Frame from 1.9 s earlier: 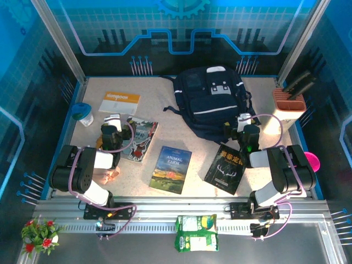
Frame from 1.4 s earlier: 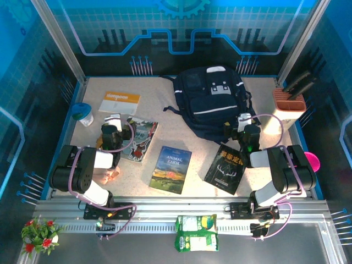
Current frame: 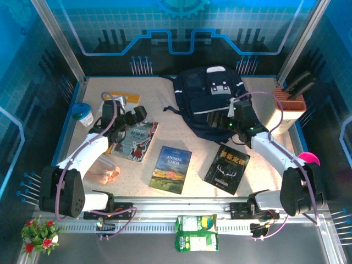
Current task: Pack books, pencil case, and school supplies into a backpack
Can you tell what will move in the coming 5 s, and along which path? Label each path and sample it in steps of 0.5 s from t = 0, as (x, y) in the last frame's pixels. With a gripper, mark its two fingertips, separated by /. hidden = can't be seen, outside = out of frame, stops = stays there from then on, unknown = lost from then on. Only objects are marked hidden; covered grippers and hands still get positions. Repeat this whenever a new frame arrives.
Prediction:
Animal Farm book: (171, 169) (171, 169) (171, 167) (174, 158) (174, 158) (174, 158) (175, 157) (175, 154) (167, 139) (160, 113) (166, 98)
left gripper: (145, 111)/(145, 114) (149, 124)/(150, 127) (151, 130)/(151, 133) (153, 133)/(151, 137) (162, 141)/(153, 151) (162, 147)/(155, 156) (165, 149)/(159, 157) (166, 146)/(164, 152) (157, 134)/(156, 138) (150, 114)/(150, 117) (157, 101)/(156, 104)
right gripper: (208, 118)/(208, 122) (187, 151)/(188, 153) (176, 158)/(178, 159) (175, 144)/(177, 146) (183, 144)/(184, 147) (183, 145)/(184, 148) (184, 145)/(185, 148) (185, 142)/(186, 146) (188, 130)/(190, 134) (188, 116)/(196, 128) (174, 104)/(178, 121)

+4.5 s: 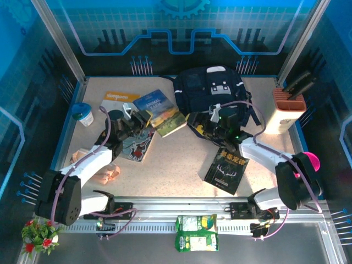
Animal Farm book: (160, 113) (166, 98) (166, 97) (203, 101) (229, 110) (235, 117) (223, 126) (204, 138) (186, 150) (178, 155) (177, 155)
navy backpack: (211, 103) (211, 103) (211, 103) (211, 103) (211, 103) (211, 103) (208, 103) (204, 103) (199, 103) (194, 104) (189, 104)
left gripper: (150, 114)/(150, 117) (157, 101)/(156, 104) (157, 101)/(156, 104) (168, 102)/(165, 111) (188, 104)/(183, 112) (195, 107)/(192, 112) (191, 107)/(189, 110) (185, 104)/(183, 108) (178, 101)/(176, 105) (173, 98)/(171, 102) (168, 95)/(167, 99)
right gripper: (188, 116)/(196, 128) (174, 104)/(178, 121) (180, 109)/(181, 113) (210, 113)/(211, 116) (230, 122)/(231, 125) (235, 127)/(236, 130) (231, 127)/(232, 131) (225, 126)/(227, 131) (219, 126)/(222, 131) (214, 124)/(216, 129) (209, 121)/(210, 126)

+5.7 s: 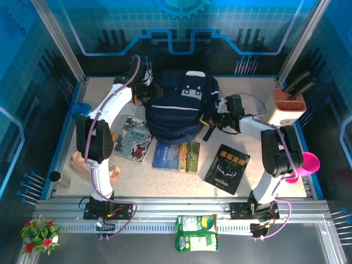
left gripper: (162, 90)/(160, 95) (188, 112)/(182, 116) (199, 124)/(192, 124) (199, 122)/(194, 122) (197, 117)/(195, 118) (188, 104)/(186, 106) (186, 102)/(184, 104) (184, 102)/(182, 104) (182, 101)/(180, 103) stops
right gripper: (201, 117)/(202, 121) (218, 113)/(219, 116) (222, 115)/(224, 119) (221, 116)/(223, 119) (219, 115)/(221, 118) (208, 109)/(208, 112) (204, 107)/(203, 109) (201, 106)/(200, 109) (199, 107)/(198, 109) (197, 108)/(196, 111) (195, 112)/(194, 114)

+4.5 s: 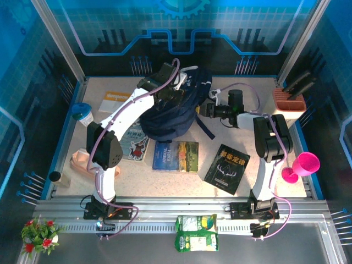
navy backpack: (175, 102) (175, 102) (176, 103) (178, 103) (178, 103) (178, 104) (177, 104) (177, 104) (177, 104) (179, 104) (182, 105)
left gripper: (181, 100)/(180, 102) (182, 99)/(180, 102) (185, 98)/(184, 101) (190, 97)/(189, 100) (191, 97)/(190, 100) (188, 100)/(185, 105) (186, 117)/(180, 123) (188, 128)/(184, 131) (187, 127)/(186, 129) (180, 128)/(179, 130) (170, 130)/(169, 132)
right gripper: (197, 108)/(196, 111) (195, 112)/(194, 114) (189, 123)/(187, 125) (186, 129)/(185, 132) (199, 113)/(199, 118) (193, 108)/(193, 113) (191, 111)/(191, 114) (190, 110)/(191, 113) (191, 109)/(191, 112) (196, 108)/(196, 112) (204, 107)/(205, 111)

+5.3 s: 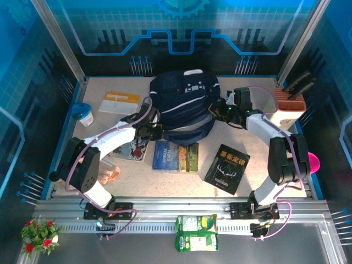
navy backpack: (184, 106) (191, 106) (192, 106) (196, 105) (200, 105) (202, 104) (201, 105) (200, 106) (200, 106) (202, 104) (203, 103)
left gripper: (163, 131)/(163, 134) (181, 133)/(180, 136) (189, 133)/(187, 136) (186, 128)/(184, 131) (182, 121)/(180, 124) (177, 114)/(176, 117) (166, 112)/(163, 117) (145, 118)/(144, 124) (144, 124)/(141, 131) (157, 140)/(148, 155) (166, 147)/(157, 161)
right gripper: (210, 107)/(210, 110) (211, 114)/(216, 124) (207, 125)/(214, 136) (209, 127)/(215, 136) (213, 127)/(217, 134) (214, 127)/(217, 132) (199, 124)/(203, 129) (166, 141)/(169, 144) (163, 137)/(165, 139) (174, 137)/(176, 141) (179, 144)/(181, 147)

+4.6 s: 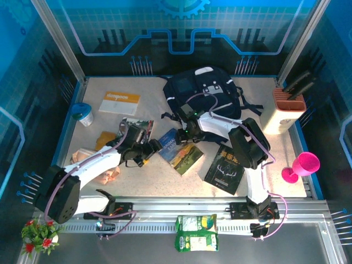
Animal Farm book: (178, 151) (176, 155) (175, 155) (178, 151) (169, 137) (173, 105) (178, 96) (205, 100) (240, 119) (247, 128) (247, 129)
left gripper: (161, 144)/(149, 161) (166, 147)/(158, 161) (168, 148)/(159, 161) (172, 145)/(168, 152) (162, 135)/(161, 139) (166, 108)/(165, 111) (171, 99)/(170, 103) (187, 98)/(183, 106) (212, 110)/(204, 116) (216, 122)/(208, 125) (211, 128)/(206, 128)
right gripper: (177, 137)/(178, 141) (179, 144)/(181, 148) (179, 144)/(180, 148) (181, 142)/(183, 146) (189, 128)/(193, 134) (195, 113)/(198, 125) (194, 104)/(195, 115) (216, 111)/(217, 116) (244, 127)/(245, 130) (250, 134)/(251, 137) (250, 135)/(251, 138)

